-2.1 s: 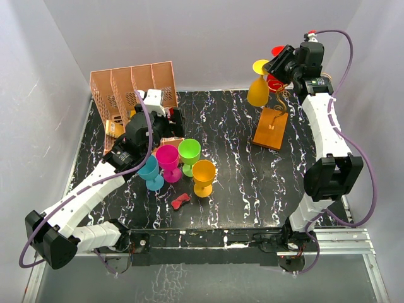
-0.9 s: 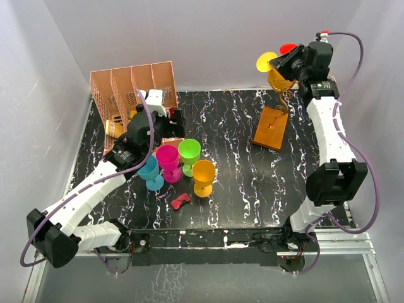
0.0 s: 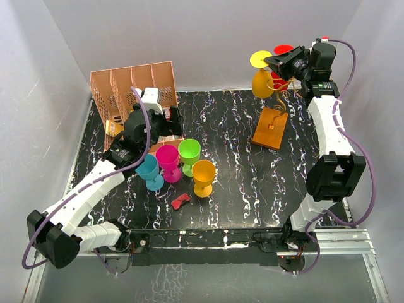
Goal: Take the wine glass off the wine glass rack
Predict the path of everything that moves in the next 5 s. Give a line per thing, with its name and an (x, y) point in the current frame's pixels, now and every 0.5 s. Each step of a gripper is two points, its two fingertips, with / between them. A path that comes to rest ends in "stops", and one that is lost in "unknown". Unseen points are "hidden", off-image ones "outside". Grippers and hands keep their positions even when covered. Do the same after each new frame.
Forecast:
yellow wine glass: (262, 77) (264, 78) (270, 75) (269, 76) (263, 84) (262, 92) (249, 98) (249, 141) (248, 140) (238, 131) (220, 138)
red wine glass: (282, 70) (282, 70) (280, 69) (274, 71) (268, 73) (264, 74) stops
robot's left gripper: (158, 115)/(182, 116) (157, 114)/(181, 115) (157, 114)/(181, 115) (158, 114)/(181, 115) (158, 114)/(181, 115) (158, 114)/(181, 115) (159, 115)/(182, 116) (161, 115)/(184, 116) (167, 130)/(184, 129) (191, 149)/(195, 145) (197, 146)/(194, 143)
robot's right gripper: (266, 59)/(267, 60) (268, 59)/(268, 60) (277, 57)/(278, 58) (279, 62)/(279, 63) (275, 68)/(275, 69) (270, 73)/(270, 74) (256, 78)/(256, 79) (254, 136)/(254, 136) (258, 142)/(259, 142) (263, 121)/(263, 122) (245, 131)/(244, 132)

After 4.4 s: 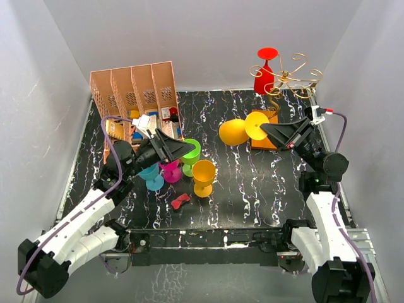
yellow wine glass: (241, 130) (222, 138) (210, 144) (208, 144) (205, 142) (195, 152) (165, 177) (139, 197) (141, 195) (146, 193) (147, 192)
robot's left gripper: (189, 149)/(194, 145) (196, 147)/(194, 143) (195, 145)/(191, 144) (193, 145)/(190, 144) (192, 143)/(191, 143) (184, 153)/(184, 153) (156, 170)/(156, 170) (140, 196)/(141, 196) (146, 191)/(147, 190) (150, 186)/(156, 185) (145, 176)/(163, 174)
robot's right gripper: (262, 124)/(261, 124) (252, 129)/(251, 129) (237, 134)/(236, 134) (238, 134)/(237, 134) (240, 130)/(238, 131) (242, 136)/(246, 142) (256, 134)/(270, 140) (261, 134)/(276, 140) (262, 137)/(277, 142) (262, 139)/(277, 144) (261, 141)/(277, 148)

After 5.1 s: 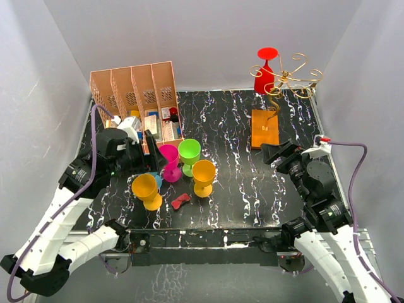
robot's left gripper: (149, 162)/(167, 160) (174, 105)/(193, 107) (164, 115)/(185, 122) (158, 113)/(180, 119) stops
robot's right gripper: (262, 144)/(279, 150) (276, 138)/(293, 145) (262, 87)/(284, 96) (267, 48)/(286, 58) (271, 50)/(282, 57) (272, 47)/(278, 52) (273, 51)/(279, 56) (273, 51)/(280, 56) (270, 53)/(276, 57) (272, 53)/(276, 56) (273, 51)/(275, 53)

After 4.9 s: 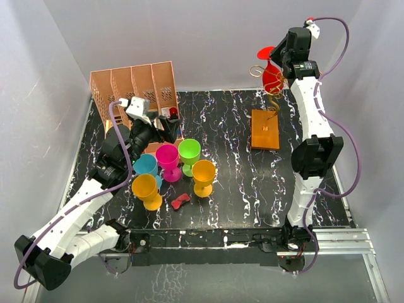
red wine glass: (271, 73) (275, 69) (275, 67) (276, 70) (268, 70) (247, 69) (220, 79) (236, 109) (248, 133) (232, 136) (227, 146)
robot's left gripper: (158, 112)/(180, 119) (158, 112)/(180, 119) (158, 112)/(180, 119) (158, 112)/(181, 119) (159, 113)/(181, 120) (160, 113)/(182, 120) (162, 114)/(184, 121) (169, 118)/(190, 125) (186, 131)/(199, 132) (204, 145)/(200, 141) (208, 147)/(202, 145)
robot's right gripper: (273, 52)/(275, 54) (272, 49)/(272, 50) (280, 45)/(281, 46) (282, 49)/(283, 50) (275, 48)/(276, 49) (254, 45)/(255, 46) (219, 61)/(220, 61) (246, 105)/(246, 105) (266, 128)/(266, 128) (258, 129)/(257, 129) (258, 135)/(256, 135)

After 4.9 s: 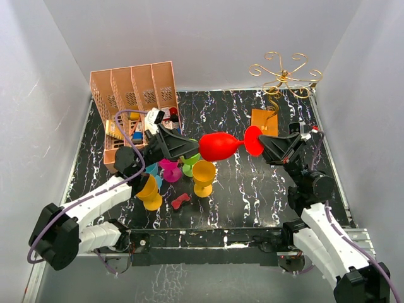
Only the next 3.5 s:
red wine glass: (227, 145) (227, 152) (231, 162) (230, 192) (208, 196) (203, 199) (201, 202) (200, 203)
robot's left gripper: (206, 145)/(199, 144) (207, 149)/(206, 149) (221, 161)/(222, 161) (232, 191)/(233, 192) (213, 198)/(214, 199) (209, 203)/(210, 204) (205, 204)/(208, 207) (202, 188)/(220, 202)
robot's right gripper: (258, 135)/(257, 135) (257, 137)/(254, 139) (282, 139)/(290, 153) (323, 138)/(336, 158) (315, 139)/(328, 158) (312, 138)/(325, 157) (309, 139)/(322, 157) (289, 137)/(311, 146)

